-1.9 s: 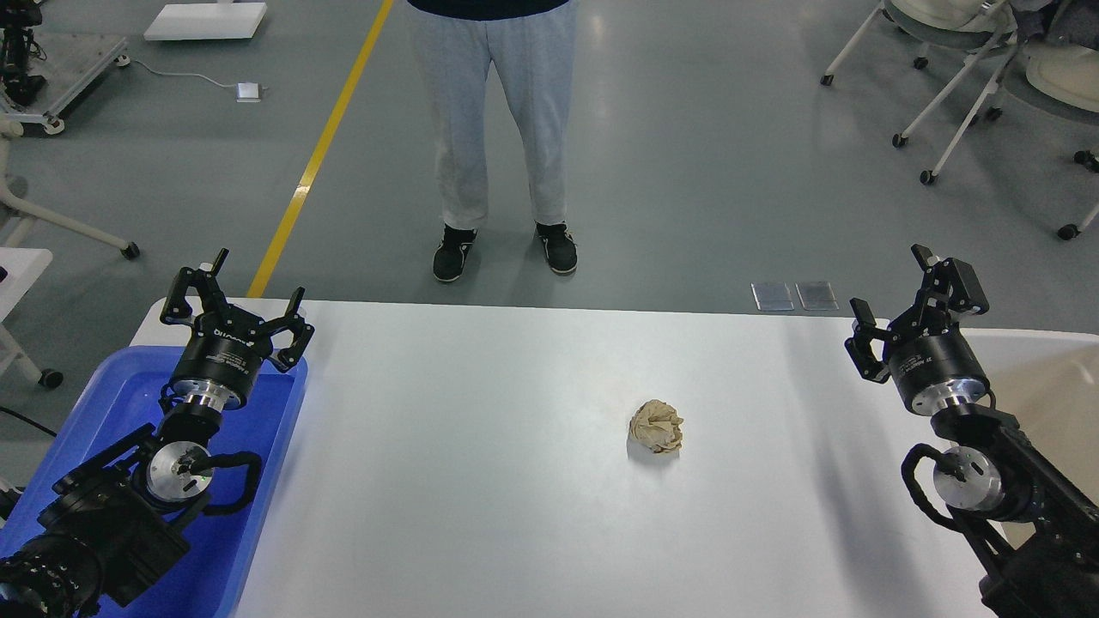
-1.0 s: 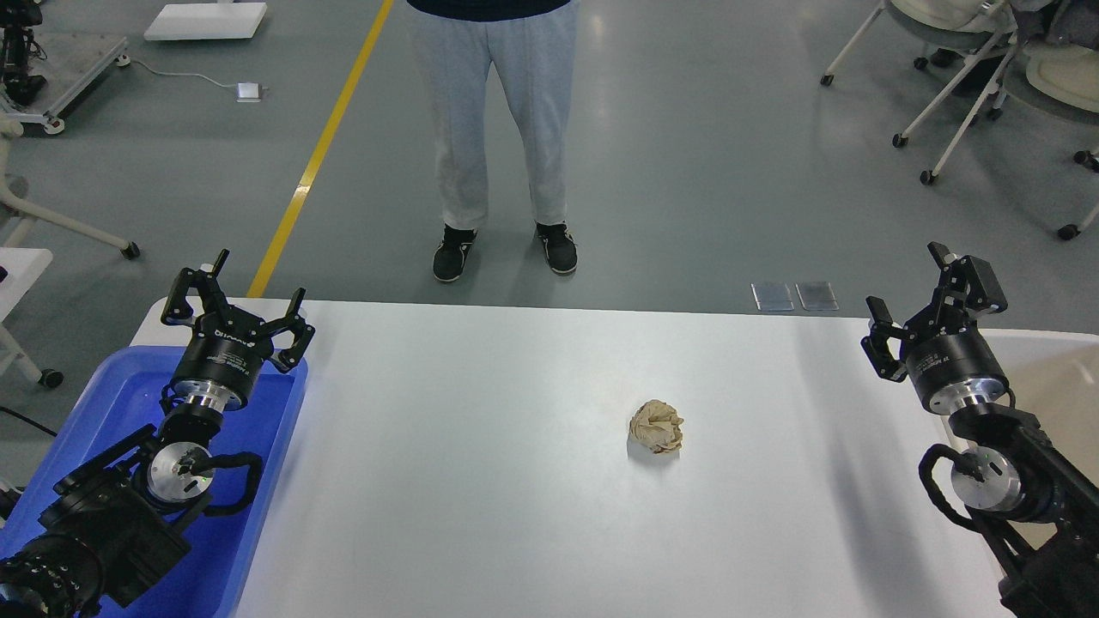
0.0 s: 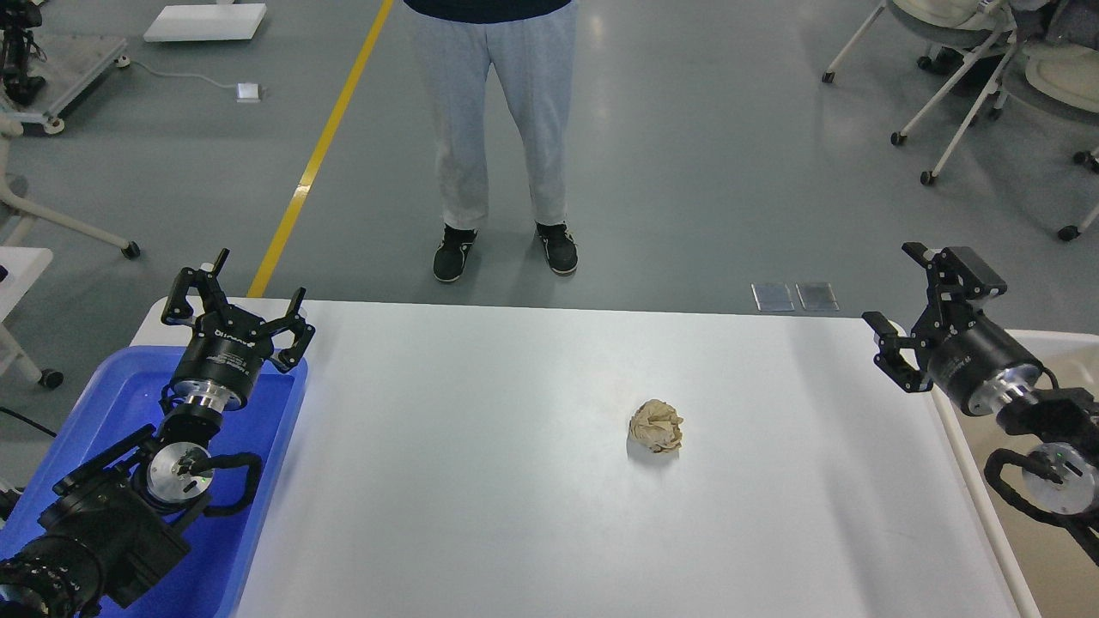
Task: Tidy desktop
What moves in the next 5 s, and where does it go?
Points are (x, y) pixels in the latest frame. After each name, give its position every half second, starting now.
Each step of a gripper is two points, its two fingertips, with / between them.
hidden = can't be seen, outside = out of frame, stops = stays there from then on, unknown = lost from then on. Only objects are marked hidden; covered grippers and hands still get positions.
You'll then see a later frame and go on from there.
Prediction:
robot's right gripper: (922, 239)/(881, 301) (896, 269)/(901, 328) (814, 329)/(857, 348) (703, 406)/(749, 383) (661, 419)/(704, 383) (633, 417)/(677, 381) (607, 412)/(652, 377) (601, 406)/(647, 371) (614, 411)/(661, 378) (615, 416)/(662, 385) (615, 422)/(662, 391)

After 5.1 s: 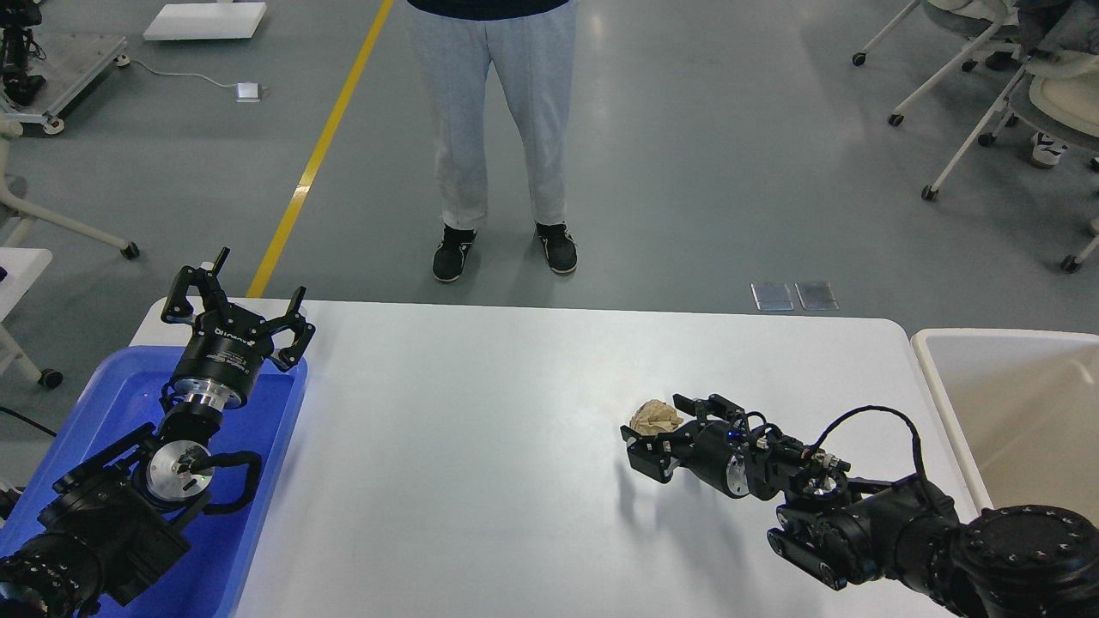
crumpled brown paper ball: (656, 427) (654, 427) (646, 423) (639, 420) (643, 383) (667, 322) (717, 234) (768, 184) (963, 263) (1084, 335) hidden
robot's right gripper: (615, 423)/(663, 392) (627, 416)/(660, 395) (645, 415)/(645, 415) (642, 410)/(642, 410) (626, 373)/(626, 373) (656, 310)/(656, 310) (712, 200)/(712, 200) (772, 164)/(772, 164) (970, 225)/(970, 225) outside outside

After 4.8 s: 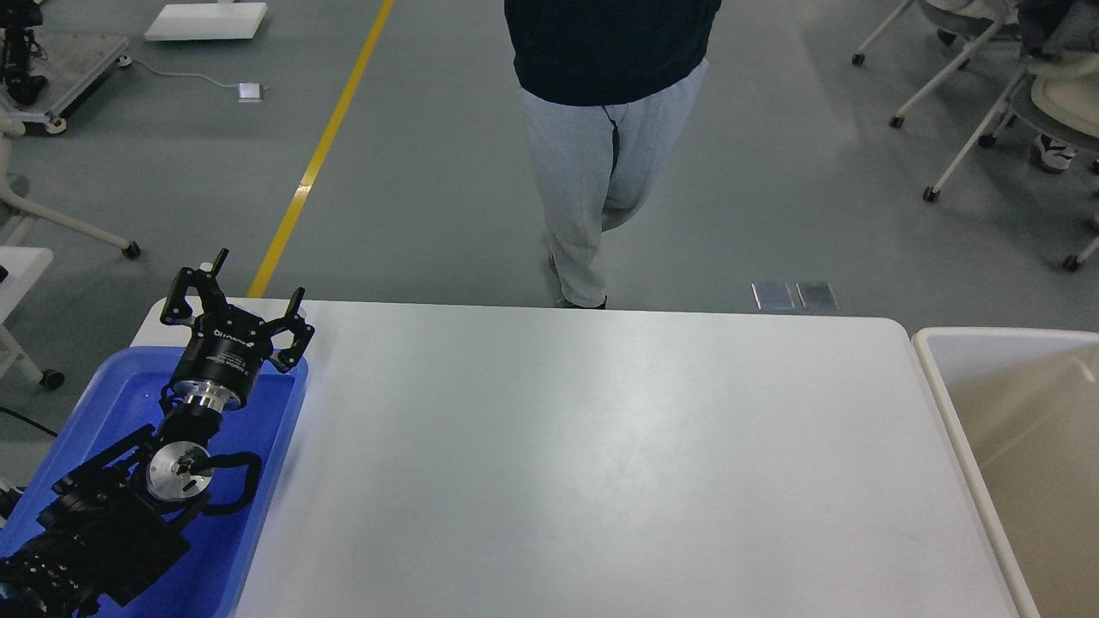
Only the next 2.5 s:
robot's right gripper: outside outside outside outside outside outside/(1097, 367)

